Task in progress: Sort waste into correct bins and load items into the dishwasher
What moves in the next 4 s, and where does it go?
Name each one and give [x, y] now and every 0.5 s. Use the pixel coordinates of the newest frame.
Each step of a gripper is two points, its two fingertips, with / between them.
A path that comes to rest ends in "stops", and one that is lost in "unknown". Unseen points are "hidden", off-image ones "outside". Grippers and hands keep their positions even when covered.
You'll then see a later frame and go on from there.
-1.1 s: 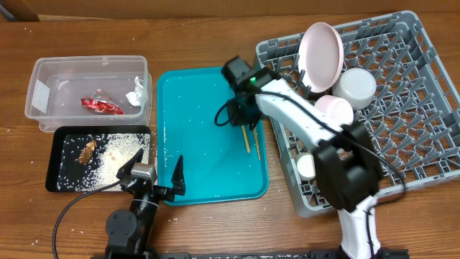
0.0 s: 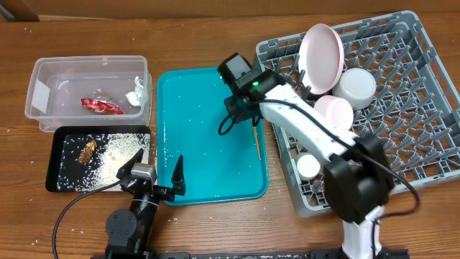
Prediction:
wooden chopstick: [254, 128] [267, 121] [279, 114] [288, 109] hidden hidden hidden hidden hidden
robot's right gripper: [237, 111]/[251, 105] [251, 118]/[251, 118] [249, 98]/[249, 98] [273, 91]/[282, 87] [219, 130]/[252, 104] [321, 98]/[373, 80] [331, 138]/[373, 130] [322, 150]/[357, 145] [323, 149]/[359, 143]

